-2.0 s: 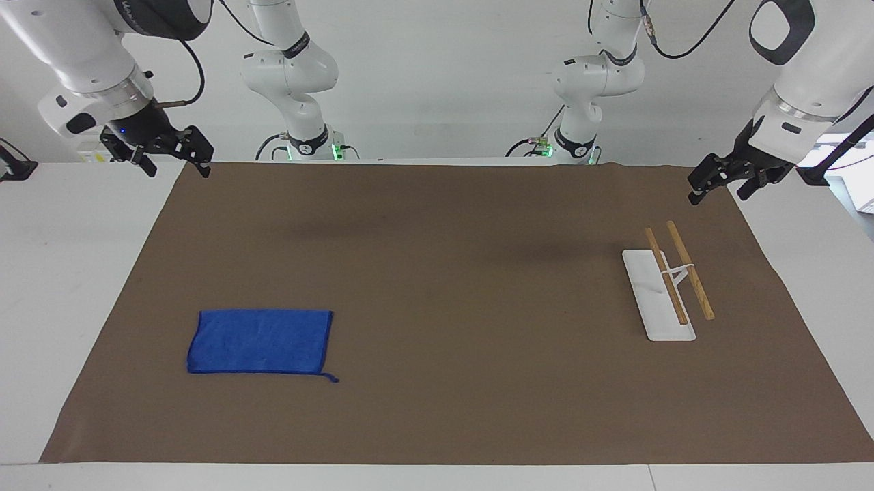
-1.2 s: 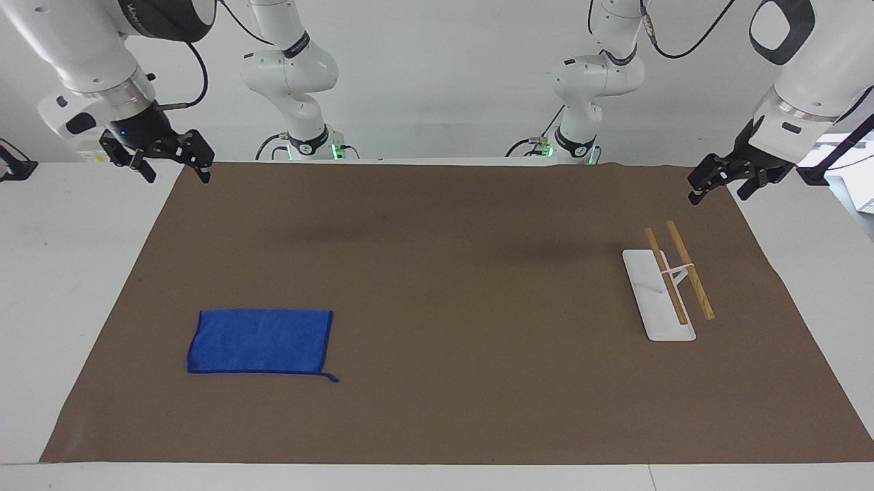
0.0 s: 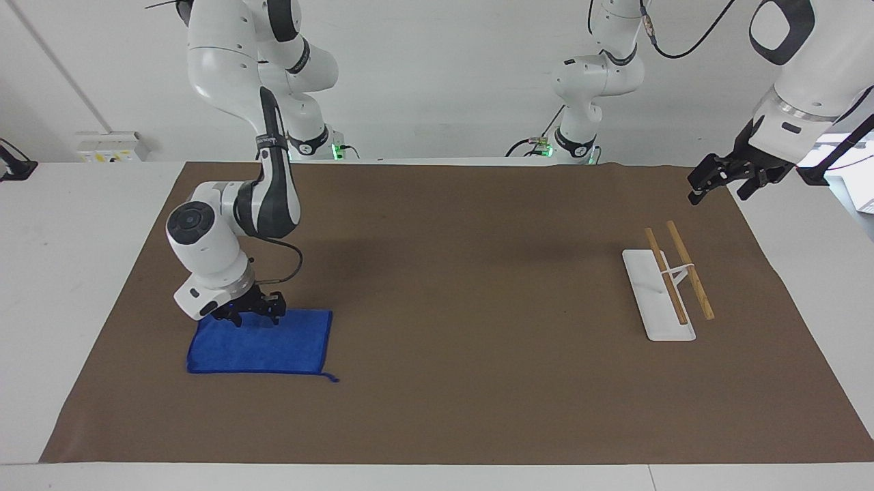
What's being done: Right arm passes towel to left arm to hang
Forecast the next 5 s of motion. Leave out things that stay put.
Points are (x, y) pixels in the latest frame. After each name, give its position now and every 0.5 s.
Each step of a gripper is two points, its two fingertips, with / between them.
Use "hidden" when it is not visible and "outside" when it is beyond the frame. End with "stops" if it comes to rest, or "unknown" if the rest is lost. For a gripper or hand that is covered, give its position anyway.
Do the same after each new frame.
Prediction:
blue towel: (261, 341) (261, 341) (261, 341) (266, 340) (284, 326) (332, 291) (423, 251) (463, 235) stops
robot's left gripper: (697, 200)/(742, 195) (697, 200)/(742, 195) (697, 200)/(742, 195) (697, 200)/(742, 195) (696, 198)/(741, 193) (700, 189)/(744, 180) (619, 221)/(649, 202) (542, 230)/(562, 206) (511, 236)/(526, 211) (504, 244)/(513, 227) (505, 237)/(506, 236)
robot's right gripper: (241, 323)/(276, 321) (251, 319)/(282, 314) (244, 317)/(274, 312) (255, 316)/(267, 314) (263, 308)/(264, 308) (328, 256)/(329, 256) (426, 216)/(427, 216) (463, 204)/(464, 204) stops

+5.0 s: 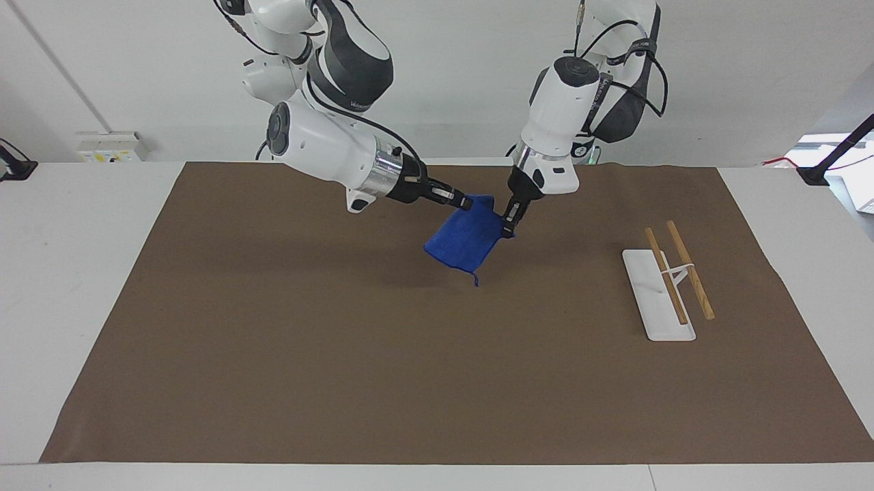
blue towel: (466, 235) (477, 242) (541, 286) (599, 273) (654, 288) (643, 291) (646, 277) (667, 254) (680, 255) (679, 267) (672, 272)
robot's left gripper: (506, 237)/(506, 236) (515, 243)/(516, 243) (568, 250)/(568, 249) (661, 259)/(661, 258) (701, 263)/(701, 263) (686, 264)/(687, 264) (690, 254)/(690, 254) (724, 224)/(725, 224) (750, 246)/(751, 245) (753, 279)/(753, 278) (751, 290)/(751, 284)
robot's right gripper: (468, 204)/(469, 205) (461, 209)/(470, 212) (361, 253)/(402, 251) (212, 256)/(260, 260) (154, 168)/(207, 173) (137, 167)/(188, 172) (144, 168)/(196, 173) (145, 168)/(196, 173) (159, 170)/(211, 173) stops

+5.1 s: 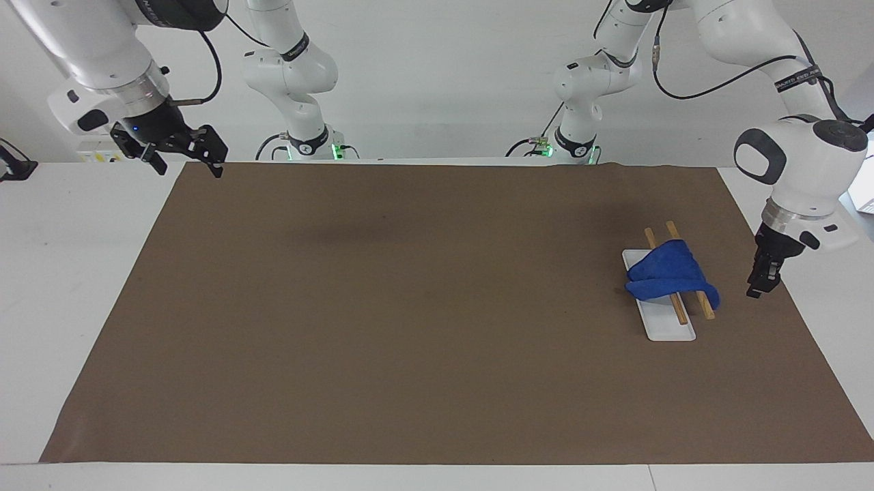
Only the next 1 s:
robot's left gripper: (755, 294)/(755, 283) (755, 279)/(761, 250) (718, 231)/(747, 210)

